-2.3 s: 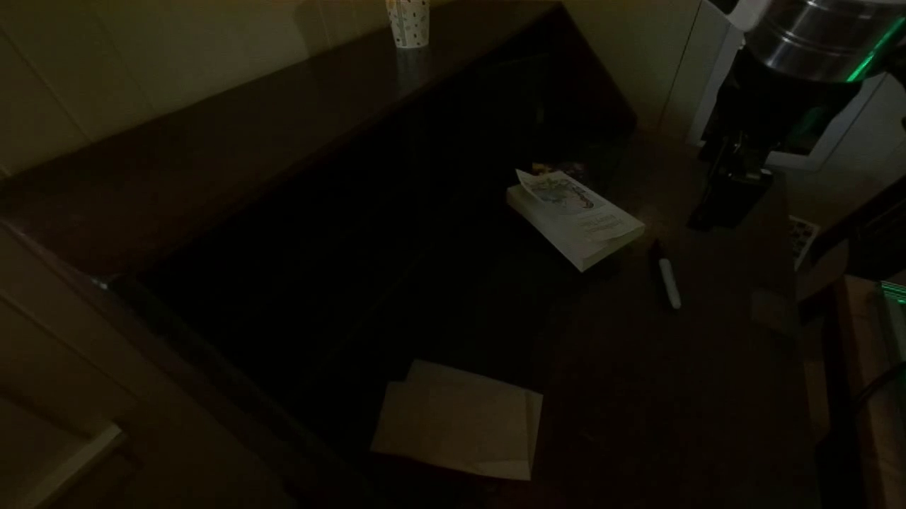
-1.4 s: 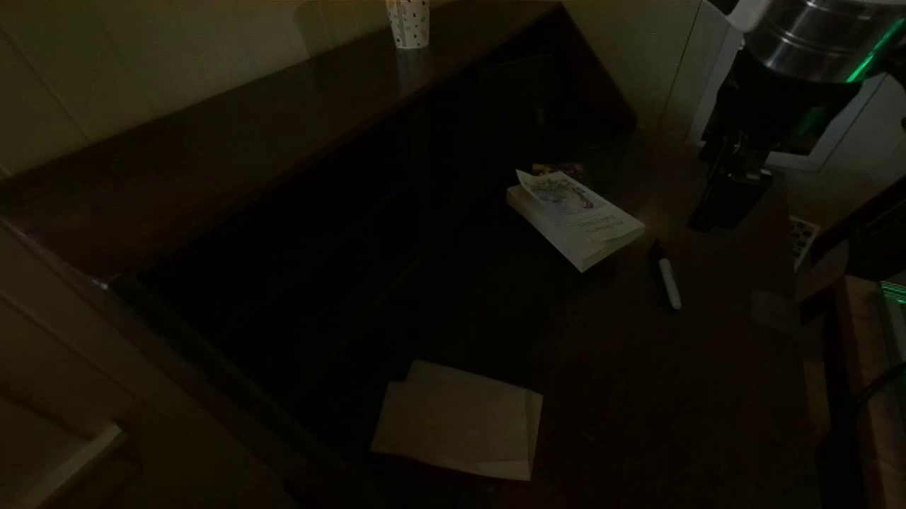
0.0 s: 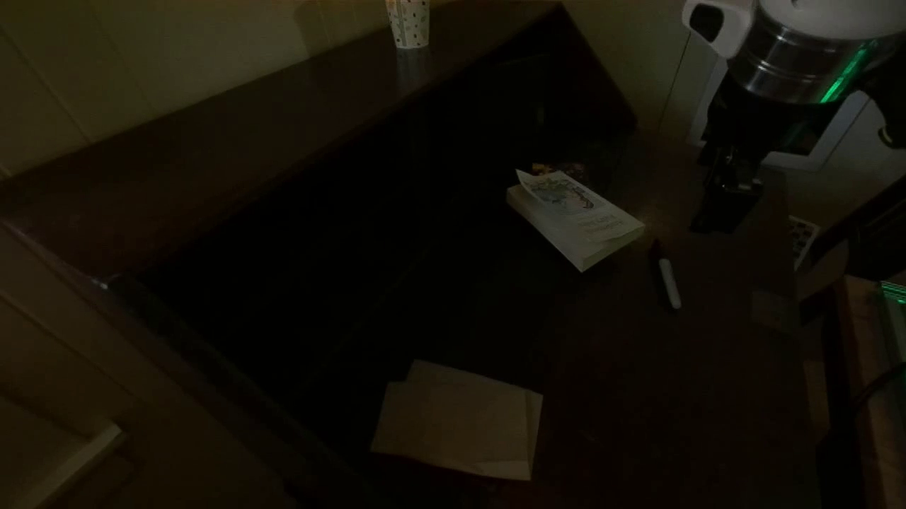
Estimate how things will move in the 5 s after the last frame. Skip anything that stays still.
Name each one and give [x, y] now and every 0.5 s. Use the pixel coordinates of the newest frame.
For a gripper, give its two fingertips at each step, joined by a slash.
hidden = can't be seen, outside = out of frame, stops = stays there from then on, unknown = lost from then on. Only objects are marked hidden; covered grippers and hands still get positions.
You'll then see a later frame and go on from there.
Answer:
gripper: [703, 162]/[696, 223] [694, 177]/[691, 240] [678, 177]/[670, 238] [664, 188]/[651, 247] [652, 204]/[638, 261] [653, 217]/[643, 273] [644, 207]/[636, 263] [643, 205]/[633, 261] [637, 193]/[628, 251] [628, 198]/[621, 255] [620, 202]/[618, 259]

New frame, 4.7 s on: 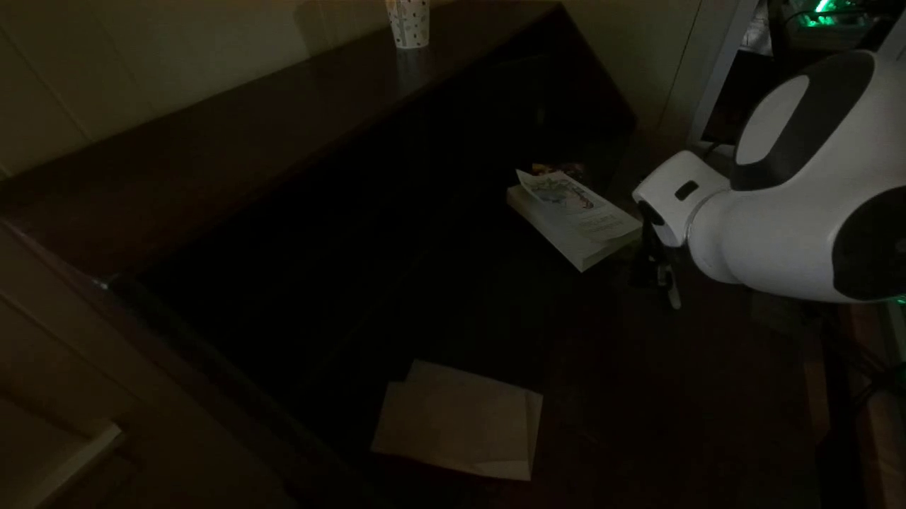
white paperback book: [575, 219] [575, 219] [575, 219] [575, 219] [574, 219] [572, 218] [564, 211] [555, 204] stops
gripper: [628, 202]/[622, 258] [617, 203]/[616, 260] [610, 207]/[612, 262] [604, 205]/[606, 259] [591, 205]/[593, 258] [579, 201]/[581, 253] [574, 204]/[576, 249] [565, 213]/[565, 232] [560, 209]/[559, 225] [560, 209]/[558, 225] [573, 215]/[571, 232]

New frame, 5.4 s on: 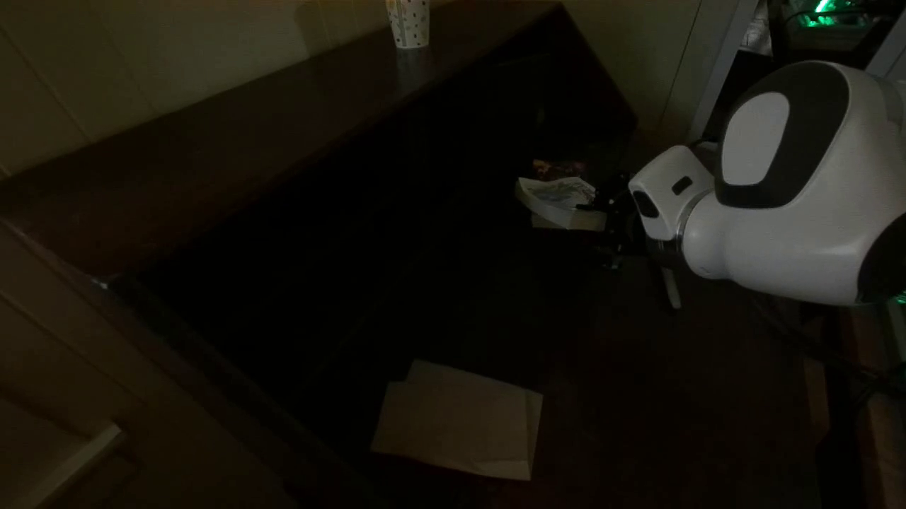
white paperback book: [565, 202] [560, 198] [556, 197] [556, 201] [569, 197] [565, 197] [555, 197] [552, 202] [549, 199] [547, 197] [543, 192]
gripper: [579, 209]/[575, 227] [568, 197]/[564, 215] [565, 202]/[561, 219] [561, 205]/[556, 223] [584, 204]/[580, 220] [578, 208]/[574, 224] [560, 206]/[558, 222] [558, 206]/[556, 238] [552, 204]/[551, 226] [551, 203]/[550, 232] [549, 202]/[547, 219]

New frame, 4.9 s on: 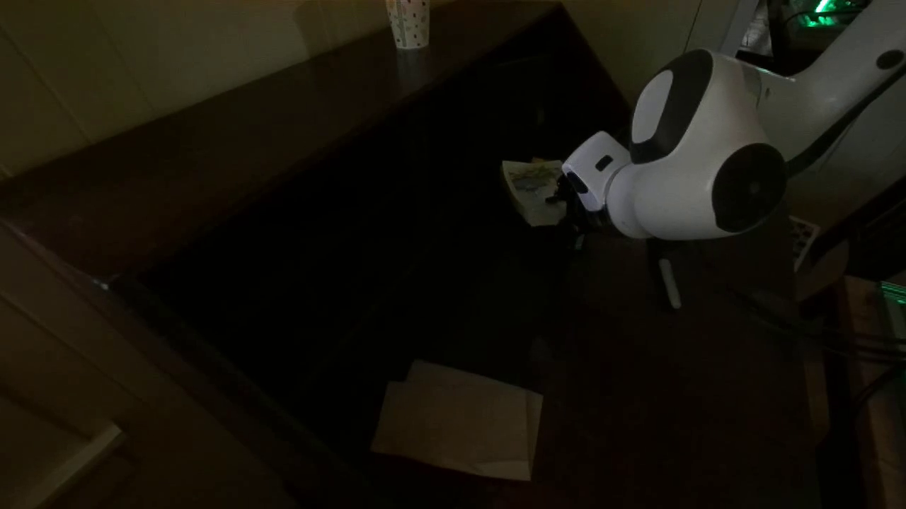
white paperback book: [544, 192] [540, 193] [524, 205] [534, 205] [530, 194] [536, 220] stops
gripper: [549, 202]/[548, 220] [546, 203]/[544, 220] [532, 218]/[530, 236] [554, 215]/[550, 234] [546, 193]/[540, 213] [547, 191]/[541, 211] [563, 192]/[554, 224] [594, 193]/[585, 250] [603, 201]/[601, 258] [603, 201]/[601, 258] [599, 211]/[602, 269]

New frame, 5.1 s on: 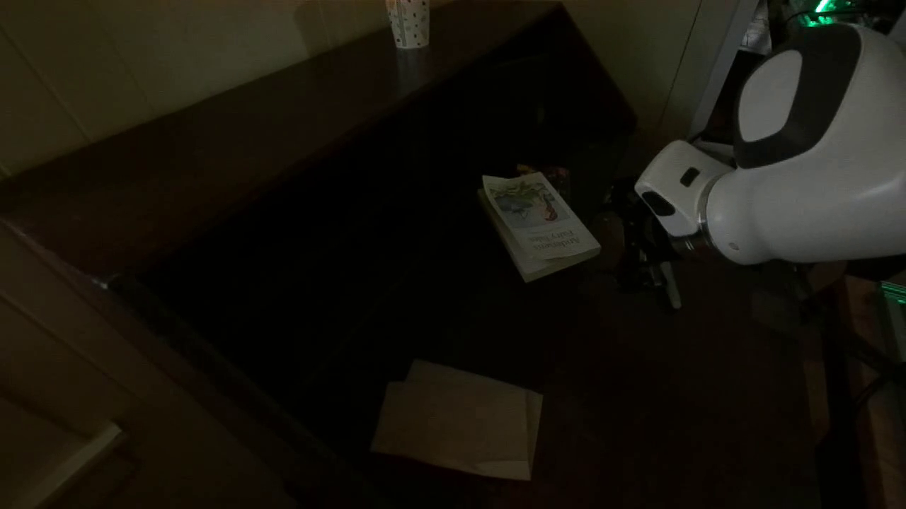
white paperback book: [538, 226] [538, 226] [538, 226] [538, 226] [538, 226] [535, 225] [527, 222] [515, 221] [507, 221] [509, 228] [518, 250]
gripper: [598, 212]/[602, 269] [575, 209]/[584, 264] [563, 220]/[575, 273] [560, 216]/[570, 268] [553, 215]/[565, 266] [545, 216]/[558, 262] [537, 220]/[543, 246] [527, 222]/[526, 244] [516, 230]/[510, 252] [517, 238]/[509, 260] [538, 262]/[531, 286]

